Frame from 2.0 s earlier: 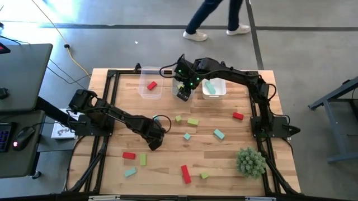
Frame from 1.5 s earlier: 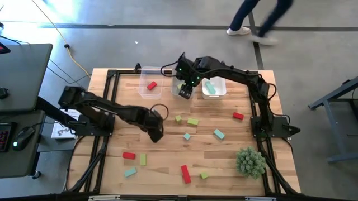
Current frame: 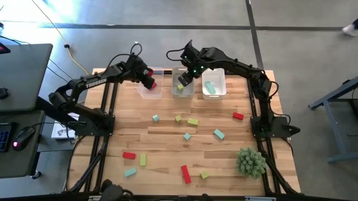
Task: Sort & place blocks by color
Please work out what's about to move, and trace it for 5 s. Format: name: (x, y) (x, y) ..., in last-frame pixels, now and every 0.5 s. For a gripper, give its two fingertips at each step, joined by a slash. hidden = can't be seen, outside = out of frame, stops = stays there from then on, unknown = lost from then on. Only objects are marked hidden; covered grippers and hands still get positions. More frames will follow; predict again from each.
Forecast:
red rectangular block: (149, 73) (149, 75) (150, 76) (150, 78) stops
robot's left gripper: (147, 77)/(149, 79) (148, 81)/(150, 83) (148, 80)/(151, 83) (151, 78)/(154, 81) (156, 77)/(159, 80) stops
robot's right gripper: (185, 81)/(189, 77) (182, 95)/(188, 91) (184, 113)/(190, 108) (195, 123)/(201, 116) (201, 124)/(207, 117) (213, 128)/(218, 120) (217, 132)/(222, 125) (218, 136)/(223, 130) (220, 135)/(223, 132) (218, 129)/(220, 127) (206, 106)/(208, 105)

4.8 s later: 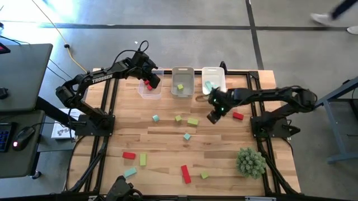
teal rectangular block: hidden (209, 80) (213, 65) hidden hidden hidden hidden (216, 85) hidden hidden hidden
robot's left gripper: (157, 77)/(160, 80) (158, 79)/(161, 81) (162, 84)/(165, 87) (161, 93)/(164, 96) (160, 97)/(163, 101) (159, 100)/(162, 103) (153, 109)/(155, 113) (145, 117)/(148, 121) (140, 131)/(145, 133) (135, 141)/(140, 143) (131, 147)/(137, 149)
robot's right gripper: (211, 118)/(213, 116) (204, 87)/(206, 86) (210, 65)/(212, 63) (211, 78)/(214, 76) (210, 89)/(213, 87) (210, 88)/(215, 85) (209, 90)/(214, 86) (210, 85)/(215, 82) (207, 87)/(212, 83) (208, 99)/(212, 95) (206, 105)/(210, 100)

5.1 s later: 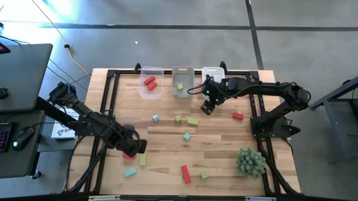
robot's left gripper: (131, 148)/(136, 149) (133, 151)/(139, 151) (138, 159)/(145, 158) (140, 159)/(148, 159) (140, 158)/(148, 157) (141, 159)/(148, 159) (145, 158)/(146, 159) (149, 155)/(150, 156) (157, 144)/(158, 145) (167, 120)/(168, 120) (173, 93)/(174, 93)
robot's right gripper: (206, 106)/(210, 101) (209, 108)/(213, 102) (209, 108)/(213, 102) (210, 108)/(213, 102) (210, 108)/(213, 102) (209, 108)/(213, 102) (209, 108)/(213, 102) (209, 108)/(213, 102) (209, 108)/(213, 103) (203, 103)/(207, 98) (196, 93)/(200, 88)

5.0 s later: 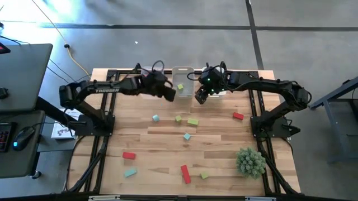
green rectangular block: hidden (169, 76) (172, 70) (175, 76) (177, 82) (178, 85) (178, 88) stops
robot's left gripper: (173, 93)/(174, 93) (174, 77)/(175, 78) (174, 68)/(175, 68) (180, 71)/(180, 72) (181, 81)/(182, 81) (181, 80)/(183, 82) (178, 72)/(181, 74) (170, 73)/(172, 75) (155, 83)/(158, 86) (148, 94)/(151, 97) (147, 99)/(149, 103)
robot's right gripper: (196, 93)/(200, 88) (191, 86)/(196, 82) (190, 82)/(196, 80) (191, 83)/(197, 81) (192, 84)/(197, 82) (193, 86)/(199, 84) (193, 89)/(198, 87) (192, 92)/(197, 88) (190, 100)/(194, 94) (186, 109)/(189, 102) (182, 120)/(186, 113)

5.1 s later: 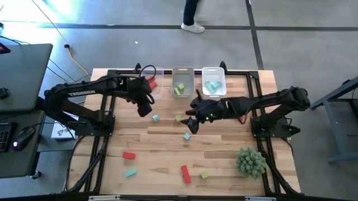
robot's left gripper: (147, 99)/(149, 103) (140, 105)/(142, 109) (140, 108)/(141, 112) (140, 108)/(141, 112) (140, 108)/(142, 112) (140, 107)/(142, 111) (140, 107)/(142, 111) (140, 107)/(142, 111) (142, 106)/(144, 111) (146, 97)/(148, 101) (147, 89)/(150, 93)
robot's right gripper: (181, 121)/(186, 114) (177, 127)/(181, 120) (174, 132)/(179, 123) (181, 133)/(187, 125) (184, 136)/(190, 129) (185, 139)/(191, 132) (187, 138)/(190, 135) (186, 137)/(189, 135) (187, 122)/(190, 120) (195, 93)/(198, 91) (208, 76)/(210, 74)

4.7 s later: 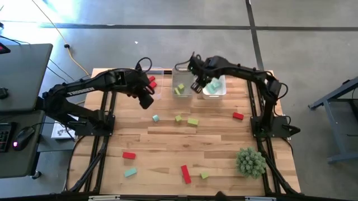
robot's left gripper: (147, 92)/(150, 96) (147, 89)/(150, 92) (148, 90)/(151, 92) (148, 90)/(152, 93) (148, 90)/(152, 93) (146, 88)/(151, 92) (153, 87)/(158, 93) (165, 92)/(167, 99) (174, 104)/(175, 111) (178, 111)/(179, 118) (178, 114)/(180, 121)
robot's right gripper: (201, 83)/(204, 80) (210, 75)/(213, 73) (211, 82)/(213, 79) (211, 83)/(214, 80) (212, 83)/(216, 78) (205, 71)/(210, 66) (205, 63)/(210, 58) (200, 67)/(207, 64) (196, 72)/(203, 68) stops

